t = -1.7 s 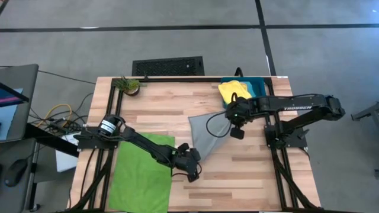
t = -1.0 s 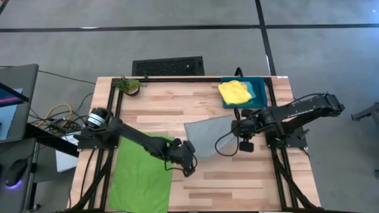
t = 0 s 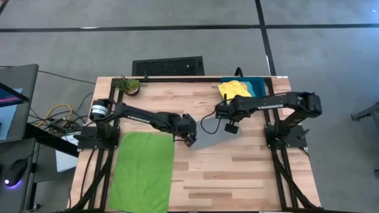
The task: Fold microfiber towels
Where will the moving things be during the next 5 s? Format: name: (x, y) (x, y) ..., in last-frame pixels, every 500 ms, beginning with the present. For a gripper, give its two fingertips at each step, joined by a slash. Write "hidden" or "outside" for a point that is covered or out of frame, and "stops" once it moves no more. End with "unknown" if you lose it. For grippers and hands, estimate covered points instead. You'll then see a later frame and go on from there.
grey microfiber towel: (213, 130) (213, 130) (213, 130) (213, 130) (213, 130) (213, 130) (213, 130) (213, 130) (213, 129) (210, 130) (204, 131)
robot's left gripper: (188, 131)/(188, 131) (187, 128)/(187, 128) (186, 125)/(188, 127) (187, 128)/(190, 134) (190, 143)/(191, 149) (192, 142)/(194, 148) (192, 142)/(194, 148) (192, 142)/(194, 148) (192, 142)/(194, 148) (191, 144)/(193, 150) (185, 143)/(188, 149)
robot's right gripper: (234, 115)/(234, 115) (234, 115)/(235, 114) (234, 115)/(235, 112) (232, 118)/(233, 111) (236, 135)/(235, 128) (236, 140)/(234, 133) (237, 139)/(235, 133) (236, 137)/(235, 131) (233, 133)/(233, 130) (229, 131)/(229, 131) (221, 129)/(221, 129)

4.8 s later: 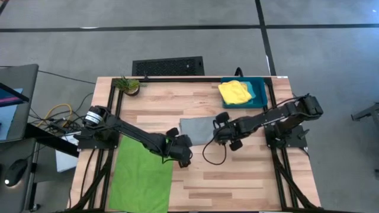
grey microfiber towel: (205, 131) (202, 131) (199, 131) (196, 131) (193, 130) (190, 130) stops
robot's left gripper: (186, 143)/(189, 149) (184, 144)/(187, 150) (182, 147)/(186, 151) (177, 148)/(181, 152) (174, 149)/(179, 153) (174, 149)/(178, 153) stops
robot's right gripper: (223, 131)/(223, 130) (218, 127)/(218, 126) (209, 124)/(209, 124) (202, 129)/(202, 128) (197, 129)/(197, 128) (192, 129)/(191, 128) (193, 130)/(190, 127) (190, 132)/(185, 126) (188, 133)/(183, 126) (188, 135)/(182, 130) (186, 132)/(181, 126)

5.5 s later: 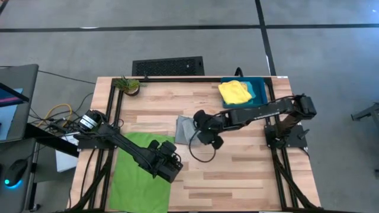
robot's right gripper: (200, 137)/(195, 129) (197, 139)/(192, 132) (186, 131)/(183, 123) (192, 130)/(188, 122) (193, 136)/(189, 129) (183, 128)/(180, 120) (181, 134)/(178, 126) (196, 128)/(193, 119) (201, 130)/(204, 124) (198, 126)/(203, 123) (193, 129)/(197, 126)

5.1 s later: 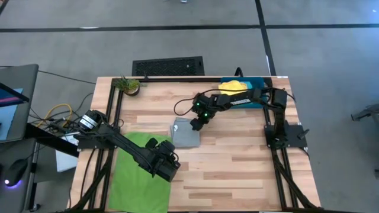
grey microfiber towel: (185, 133) (188, 130) (191, 127) (196, 121) (214, 105) (231, 93) (238, 91) (242, 92) stops
robot's left gripper: (168, 149)/(173, 153) (168, 149)/(173, 153) (168, 149)/(173, 153) (168, 148)/(173, 153) (169, 147)/(173, 152) (176, 135)/(180, 139) (183, 124)/(187, 129) (184, 123)/(188, 129) (184, 121)/(188, 126) (184, 122)/(188, 128) (173, 133)/(178, 138)
robot's right gripper: (192, 130)/(196, 126) (194, 129)/(196, 128) (194, 127)/(194, 127) (200, 117)/(200, 117) (214, 102)/(214, 101) (235, 89)/(235, 89) (243, 84)/(243, 84) (248, 84)/(249, 83) (248, 84)/(250, 83) (250, 83)/(256, 79) (243, 84)/(249, 78)

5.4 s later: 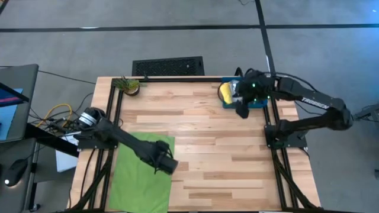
green microfiber towel: (143, 172) (150, 164) (157, 157) (161, 151) (162, 150) (162, 150) (162, 150) (162, 150) (162, 150) (162, 149) (164, 147)
robot's left gripper: (157, 158)/(162, 161) (154, 160)/(160, 162) (160, 150)/(165, 153) (178, 133)/(182, 136) (174, 141)/(179, 145) (153, 163)/(158, 166) (131, 172)/(135, 177) (122, 174)/(126, 179) stops
robot's right gripper: (230, 103)/(233, 95) (228, 121)/(228, 111) (228, 122)/(229, 112) (228, 122)/(229, 112) (227, 129)/(225, 119) (209, 143)/(205, 133) (193, 153)/(190, 144) (183, 170)/(179, 162) (180, 168)/(177, 159) (182, 156)/(180, 147) (185, 146)/(185, 138)

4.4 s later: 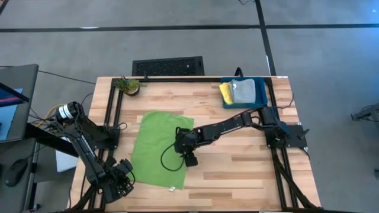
green microfiber towel: (162, 150) (164, 148) (167, 143) stops
robot's left gripper: (124, 175)/(128, 181) (124, 175)/(128, 180) (124, 175)/(128, 180) (127, 174)/(130, 179) (132, 174)/(134, 180) (134, 174)/(136, 180) (134, 174)/(136, 181) (134, 174)/(136, 181) (134, 175)/(136, 181) (138, 174)/(137, 181) (143, 171)/(142, 177)
robot's right gripper: (180, 158)/(178, 150) (185, 149)/(184, 140) (189, 142)/(188, 134) (194, 167)/(190, 159) (196, 173)/(191, 166) (195, 177)/(191, 169) (195, 177)/(190, 170) (191, 171)/(189, 166) (190, 167)/(190, 166) stops

